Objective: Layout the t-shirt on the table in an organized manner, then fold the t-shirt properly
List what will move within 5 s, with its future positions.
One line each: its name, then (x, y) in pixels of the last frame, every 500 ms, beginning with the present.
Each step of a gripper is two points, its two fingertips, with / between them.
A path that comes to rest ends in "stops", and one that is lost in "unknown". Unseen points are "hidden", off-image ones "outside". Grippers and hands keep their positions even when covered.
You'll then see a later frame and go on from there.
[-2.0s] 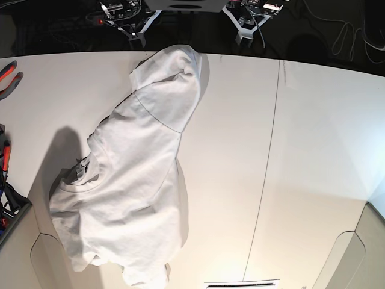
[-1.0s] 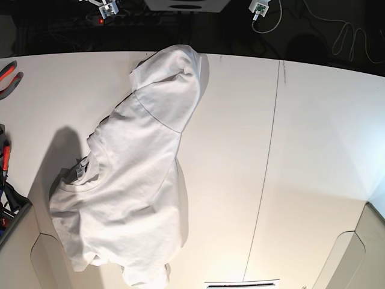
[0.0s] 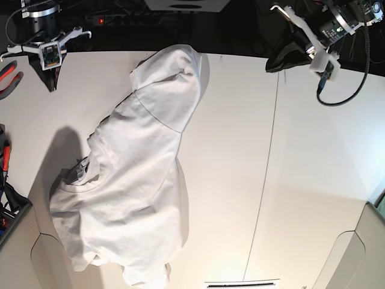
white t-shirt: (131, 173) (131, 173) (131, 173) (131, 173) (153, 172) (171, 211) (176, 223) (177, 226) (177, 226) (185, 223) (188, 223)
robot's left gripper: (270, 66)/(269, 66) (241, 95)/(241, 94) (244, 100)/(244, 100) (241, 105)/(241, 105) (241, 107)/(241, 106) (299, 132)/(298, 132) (274, 141)/(259, 133) (191, 158)/(177, 151) (195, 200)/(182, 197) (225, 208)/(212, 206) (229, 212)/(215, 211)
robot's right gripper: (49, 83)/(49, 83) (80, 117)/(73, 123) (97, 86)/(91, 111) (120, 96)/(119, 118) (170, 128)/(170, 128) outside outside outside stops

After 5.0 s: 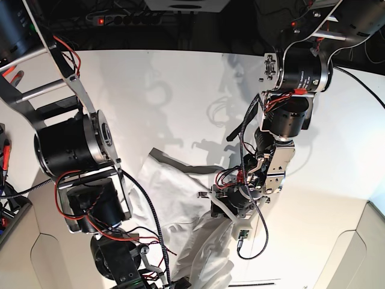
white t-shirt: (188, 223) (187, 222) (186, 221) (188, 209) (191, 195) (220, 193) (280, 238) (268, 238) (250, 225) (244, 217) (215, 205)
robot's left gripper: (229, 212)/(215, 211) (230, 200)/(215, 199) (215, 202)/(215, 202) (234, 184)/(234, 184) (222, 165)/(222, 165) (293, 217)/(293, 217) outside outside (337, 214)/(336, 214) (329, 211)/(328, 210) (252, 148)/(251, 147)

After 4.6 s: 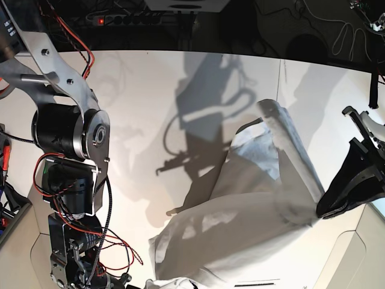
white t-shirt: (244, 216) (208, 203) (178, 189) (182, 180) (238, 212) (289, 230) (281, 226) (214, 202) (175, 166) (169, 158) (167, 157)
robot's left gripper: (327, 211)/(326, 210) (220, 131)/(220, 130) (147, 78)/(146, 77) (148, 92)/(147, 92) (322, 236)/(322, 235) outside (381, 255)/(381, 255) (221, 133)/(221, 133) (140, 83)/(139, 80) (192, 152)/(179, 130) (318, 166)/(303, 163)
robot's right gripper: outside outside (62, 285)/(61, 285) (70, 267)/(69, 266) outside outside outside (72, 254)/(72, 253) (55, 236)/(55, 235) (63, 254)/(42, 248) (149, 215)/(148, 215)

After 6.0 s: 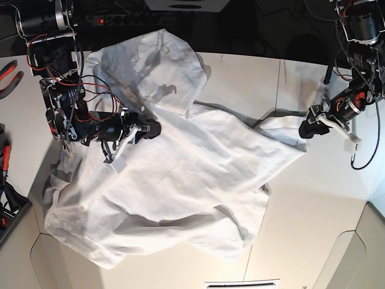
white t-shirt: (165, 158) (164, 161) (163, 165) (171, 164) (182, 162) (173, 165) (169, 164) (178, 162) (199, 157) (209, 158) (205, 157)
robot's left gripper: (316, 128)/(304, 131) (295, 128)/(294, 128) (350, 236)/(348, 235) (310, 135)/(309, 133) (339, 107)/(338, 106) (365, 173)/(355, 162) (266, 155)/(265, 154) (281, 130)/(280, 129) (323, 131)/(323, 130) (328, 130)/(328, 130) (327, 130)/(327, 130)
robot's right gripper: (150, 129)/(149, 129) (150, 130)/(149, 129) (148, 130)/(147, 130) (144, 130)/(144, 130) (133, 132)/(133, 132) (119, 150)/(108, 150) (71, 215)/(71, 215) (65, 123)/(65, 123) (80, 108)/(80, 108) (109, 115)/(109, 115) (115, 104)/(115, 104)

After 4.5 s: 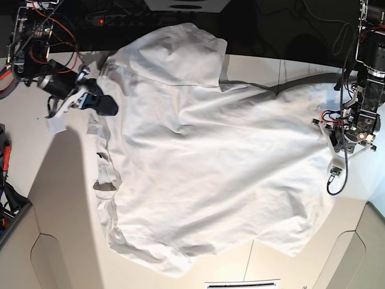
white t-shirt: (209, 158) (205, 157) (200, 155) (202, 155) (202, 155) (202, 155) (202, 155) (202, 155) (202, 154) (203, 154) (197, 145)
robot's left gripper: (328, 130)/(328, 130) (327, 130)/(327, 130) (320, 144)/(319, 144) (303, 177)/(290, 169) (303, 176)/(289, 167) (336, 180)/(322, 175) (378, 106)/(367, 109) (363, 82)/(355, 89) (349, 89)/(347, 91) (345, 97)/(344, 98) (343, 78)/(343, 78)
robot's right gripper: (109, 115)/(109, 115) (115, 104)/(115, 104) (90, 113)/(90, 113) (62, 133)/(54, 128) (85, 101)/(80, 94) (97, 90)/(96, 90) (96, 90)/(96, 90) (97, 90)/(96, 90) (97, 91)/(97, 90) (86, 90)/(85, 90) (72, 77)/(71, 76)

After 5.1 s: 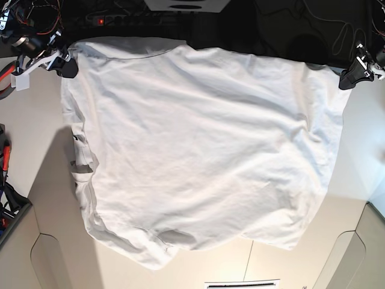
white t-shirt: (196, 143) (195, 151) (194, 158) (192, 166) (192, 166) (192, 166) (192, 166) (192, 166) (192, 167) (190, 167) (185, 167)
robot's left gripper: (343, 80)/(343, 80) (348, 106)/(348, 106) (348, 147)/(347, 147) (351, 150)/(350, 150) (355, 146)/(346, 149) (349, 160)/(349, 160) (307, 174)/(307, 174) (312, 151)/(312, 151) stops
robot's right gripper: (67, 75)/(67, 74) (62, 91)/(61, 91) (63, 148)/(62, 147) (55, 142)/(54, 142) (63, 147)/(50, 142) (64, 174)/(64, 174) (99, 184)/(99, 184) (77, 176)/(77, 176) (100, 177)/(100, 177) (65, 172)/(65, 172) (36, 172)/(36, 172)

